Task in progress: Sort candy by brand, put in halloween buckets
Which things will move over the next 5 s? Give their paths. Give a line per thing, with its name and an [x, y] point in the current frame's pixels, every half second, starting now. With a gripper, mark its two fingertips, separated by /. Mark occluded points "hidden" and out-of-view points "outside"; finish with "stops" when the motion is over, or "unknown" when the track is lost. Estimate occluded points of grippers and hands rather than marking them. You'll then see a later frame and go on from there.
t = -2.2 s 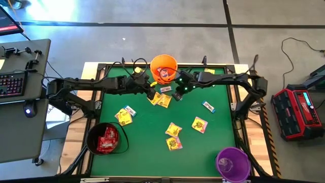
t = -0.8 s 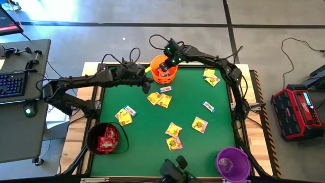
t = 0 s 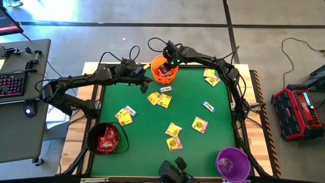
white and blue candy bar: [133, 82] [133, 82] [133, 82] [133, 82] [133, 82] [132, 82] [132, 82] [132, 82] [134, 73] [137, 62] [146, 56]
robot's left gripper: [152, 80]/[152, 80] [145, 75]/[145, 75] [135, 79]/[135, 79] [127, 82]/[127, 83] [126, 81]/[129, 85] [126, 83]/[128, 87] [127, 86]/[127, 86] [128, 84]/[128, 84] [128, 78]/[128, 78] [130, 64]/[130, 64] [140, 58]/[140, 58]
robot's right gripper: [164, 69]/[166, 68] [161, 58]/[161, 58] [158, 64]/[158, 64] [180, 65]/[180, 65] [186, 65]/[186, 65] stops

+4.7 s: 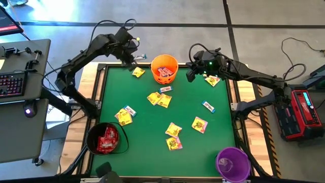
white and blue candy bar: [139, 58] [151, 55] [157, 60] [164, 65] [167, 71] stops
white and blue candy bar: [209, 107] [209, 107] [209, 107] [209, 107] [209, 107] [209, 107] [209, 107] [209, 107] [209, 107] [208, 107] [199, 101]
robot's left gripper: [133, 61]/[133, 61] [145, 58]/[145, 58] [158, 66]/[158, 66] [162, 71]/[162, 71] [162, 70]/[163, 71] [166, 66]/[166, 66] [168, 57]/[168, 57] [159, 65]/[159, 65] [153, 74]/[153, 74] stops
robot's right gripper: [186, 64]/[186, 64] [186, 64]/[186, 64] [186, 65]/[186, 65] [184, 67]/[184, 67] [183, 70]/[183, 70] [189, 77]/[189, 77] [197, 96]/[197, 96] [204, 103]/[208, 102] [205, 106]/[209, 103] [207, 105]/[207, 105] [199, 100]/[199, 100]

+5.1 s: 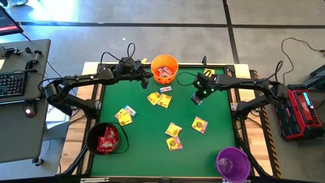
white and blue candy bar: [197, 99] [180, 81] [164, 72] [165, 70] stops
robot's left gripper: [154, 75]/[154, 75] [154, 70]/[154, 70] [153, 67]/[153, 67] [153, 66]/[153, 66] [153, 66]/[153, 66] [153, 67]/[153, 67] [152, 69]/[152, 69] [143, 75]/[143, 75] [136, 87]/[136, 87] [133, 95]/[133, 95] [132, 105]/[132, 105]
robot's right gripper: [195, 97]/[195, 97] [179, 78]/[179, 78] [167, 63]/[167, 63] [165, 64]/[165, 64] [166, 66]/[166, 66] [166, 67]/[166, 66] [162, 67]/[164, 66] [159, 58]/[159, 58] [151, 71]/[151, 71] [168, 77]/[168, 77] [180, 86]/[180, 86]

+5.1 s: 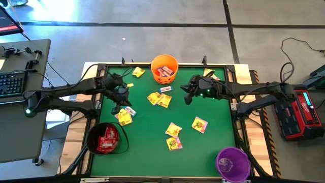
white and blue candy bar: [130, 111] [130, 111] [130, 111] [130, 111] [131, 111] [137, 104] [146, 94] [153, 83] [157, 81] [158, 81] [159, 77]
robot's left gripper: [131, 106]/[131, 106] [130, 103]/[130, 105] [125, 104]/[128, 107] [123, 108]/[126, 111] [127, 109]/[127, 109] [133, 100]/[133, 100] [142, 91]/[142, 91] [150, 79]/[150, 79] [152, 79]/[152, 79] [153, 78]/[153, 78] [153, 73]/[153, 73]
robot's right gripper: [181, 87]/[181, 87] [181, 84]/[181, 84] [181, 85]/[181, 85] [182, 85]/[182, 85] [183, 84]/[183, 84] [183, 84]/[183, 84] [175, 87]/[177, 86] [161, 82]/[164, 81] [154, 81]/[157, 80] [157, 83]/[158, 83] [159, 79]/[159, 79]

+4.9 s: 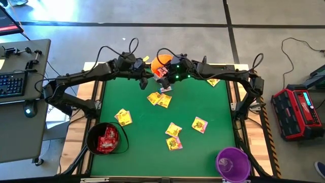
white and blue candy bar: [158, 79] [162, 72] [165, 66] [165, 66] [165, 70] [165, 71] [165, 72] hidden [165, 72] stops
robot's left gripper: [153, 75]/[153, 75] [154, 68]/[156, 71] [155, 68]/[156, 71] [155, 70]/[157, 72] [155, 69]/[157, 72] [155, 70]/[156, 73] stops
robot's right gripper: [158, 81]/[158, 81] [166, 69]/[166, 69] [168, 67]/[168, 67] [165, 67]/[166, 67] [165, 70]/[166, 69] [164, 69]/[167, 67] [166, 62]/[166, 62] [162, 70]/[162, 70] [171, 78]/[171, 78] [173, 92]/[173, 92] [174, 93]/[174, 93]

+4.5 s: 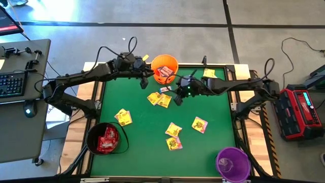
white and blue candy bar: [166, 89] [166, 89] [166, 89] [166, 89] [165, 90] [165, 91] [165, 91] [165, 86] [164, 74] [164, 70] [165, 72]
robot's left gripper: [154, 71]/[154, 73] [154, 72]/[154, 73] [153, 73]/[154, 74] [153, 76]/[153, 78] [153, 76]/[154, 78] [153, 76]/[154, 78] [154, 76]/[155, 78] [148, 68]/[148, 69] stops
robot's right gripper: [173, 92]/[173, 92] [174, 93]/[174, 93] [166, 94]/[168, 91] [168, 93]/[171, 87] [167, 92]/[170, 86] [169, 95]/[171, 91] [169, 96]/[169, 96] [168, 91]/[168, 91] [168, 71]/[168, 71] [169, 70]/[169, 70] [166, 72]/[166, 72]

